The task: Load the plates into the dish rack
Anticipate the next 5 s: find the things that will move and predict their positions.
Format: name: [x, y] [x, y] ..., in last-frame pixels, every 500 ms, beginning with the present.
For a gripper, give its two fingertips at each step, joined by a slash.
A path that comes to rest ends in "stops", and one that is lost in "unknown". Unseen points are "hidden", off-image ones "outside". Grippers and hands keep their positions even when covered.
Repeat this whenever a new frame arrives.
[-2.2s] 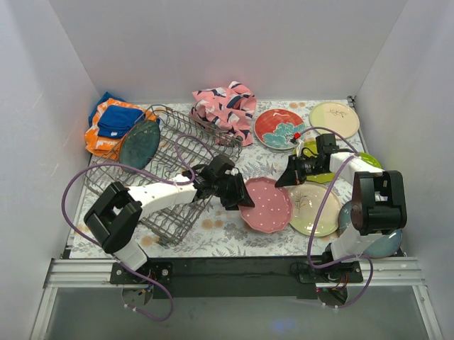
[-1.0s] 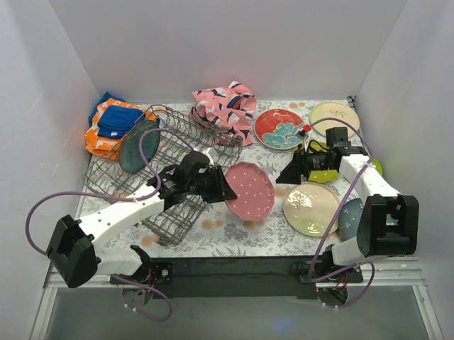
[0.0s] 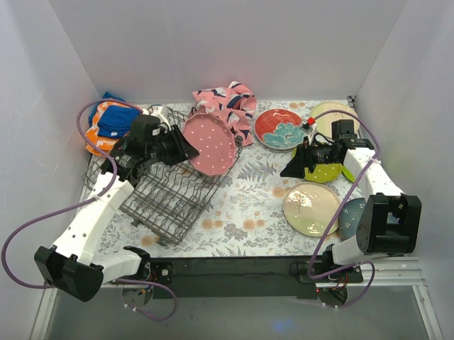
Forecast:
pink polka-dot plate: [209, 144] [178, 128] [163, 138] [153, 142] [147, 143] [146, 144] [146, 147] [147, 149] stops
robot's left gripper: [193, 154]/[198, 152] [161, 133]/[167, 131] [148, 146]/[154, 146] [137, 144]/[143, 146] [132, 145]/[137, 146] [131, 146]/[136, 148] [132, 149]/[137, 151] [132, 150]/[138, 152] stops

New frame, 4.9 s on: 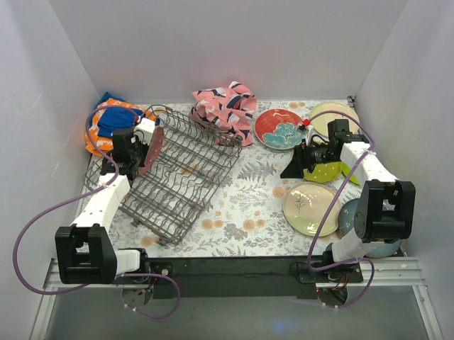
robot's left gripper: [134, 152]/[140, 153] [134, 152]/[140, 154] [133, 152]/[142, 155] [128, 149]/[140, 152] [123, 149]/[134, 150] [115, 137]/[132, 138] [110, 134]/[135, 131] [134, 149]/[155, 144] [154, 160]/[169, 152] [162, 164]/[175, 155] [163, 165]/[176, 156]
robot's right gripper: [280, 175]/[287, 169] [280, 175]/[287, 169] [280, 175]/[287, 169] [280, 175]/[287, 169] [280, 175]/[286, 169] [280, 176]/[287, 168] [286, 172]/[295, 162] [307, 164]/[322, 155] [333, 159]/[350, 152] [335, 160]/[353, 152] [331, 153]/[347, 146]

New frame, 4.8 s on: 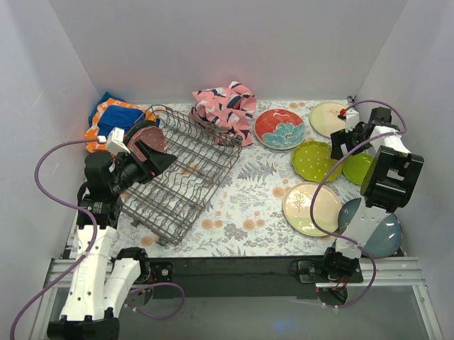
green polka-dot plate: [317, 161] [316, 161] [312, 161] [306, 161] [294, 168] [288, 173] [284, 174] [284, 174] [284, 178] [283, 180] [281, 184]
cream and green plate with twig: [312, 209] [312, 209] [311, 210] [310, 211] [309, 218] [308, 222] [308, 222] [308, 222] [311, 225] stops
robot's left gripper: [162, 164]/[175, 156] [164, 165]/[176, 156] [165, 165]/[177, 155] [172, 163]/[181, 153] [193, 169]/[201, 159] [215, 177]/[226, 168] [234, 183]/[247, 175] [239, 187]/[253, 180] [243, 187]/[258, 181] [248, 191]/[263, 185] [253, 196]/[267, 190]
robot's right gripper: [332, 157]/[349, 149] [331, 150]/[344, 145] [329, 151]/[332, 150] [325, 155]/[325, 155] [314, 162]/[314, 162] [309, 165]/[309, 165] [305, 164]/[308, 164] [297, 165]/[305, 163] [300, 166]/[300, 166] [294, 167]/[294, 167] [290, 173]/[290, 173]

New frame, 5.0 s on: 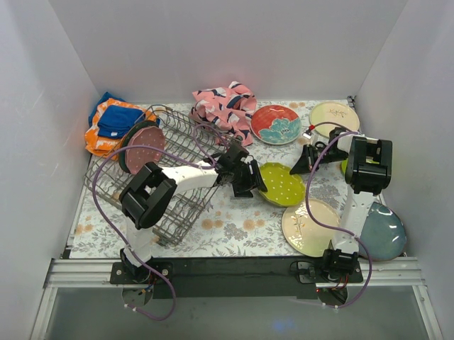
green polka-dot plate: [281, 184] [277, 186] [266, 178] [241, 165] [196, 145] [165, 149] [158, 151] [154, 151] stops
robot's left gripper: [253, 196]/[266, 190] [260, 187]/[265, 185] [256, 181]/[260, 179] [226, 166]/[230, 165] [179, 144]/[184, 143] [152, 144]/[157, 144] [140, 145]/[146, 146] [136, 140]/[142, 143] [137, 141]/[142, 144] [141, 144]/[146, 146] [144, 144]/[149, 146]

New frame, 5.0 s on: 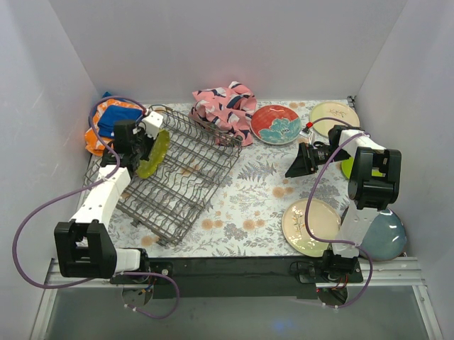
robot's left gripper: [144, 144]/[149, 146] [146, 145]/[150, 148] [138, 141]/[148, 144] [129, 131]/[146, 136] [116, 126]/[140, 130] [108, 126]/[134, 126] [126, 139]/[150, 135] [150, 152]/[167, 145] [162, 154]/[175, 144] [165, 153]/[178, 142] [166, 151]/[178, 140]
robot's right gripper: [285, 175]/[290, 176] [285, 175]/[290, 176] [285, 175]/[290, 176] [286, 175]/[291, 175] [288, 177]/[295, 175] [292, 175]/[301, 171] [293, 163]/[305, 155] [291, 140]/[307, 133] [286, 134]/[303, 138] [287, 131]/[297, 137] [296, 135]/[296, 135]

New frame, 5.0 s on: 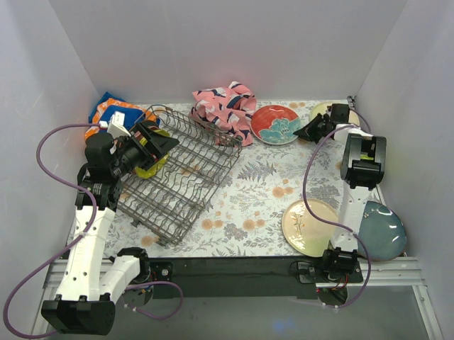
red plate with teal flower: [276, 125] [277, 130] [282, 140] [283, 149] [284, 144] [278, 144] [267, 152] [256, 159] [236, 159] [214, 158] [198, 157]
robot's left gripper: [166, 151]/[178, 140] [171, 158]/[181, 146] [191, 163]/[199, 149] [223, 171]/[233, 158] [241, 170]/[252, 155] [249, 163]/[260, 149] [257, 152]/[258, 151] [240, 158]/[242, 157] [207, 160]/[210, 158] [178, 156]/[182, 155] [178, 152]/[182, 151]
robot's right gripper: [296, 135]/[296, 135] [297, 140]/[297, 140] [304, 147]/[304, 147] [304, 158]/[304, 158] [307, 153]/[307, 153] [306, 153]/[306, 153] [300, 160]/[300, 160] [293, 159]/[292, 165] [288, 165]/[287, 166] [282, 164]/[286, 161] [282, 170]/[289, 167]

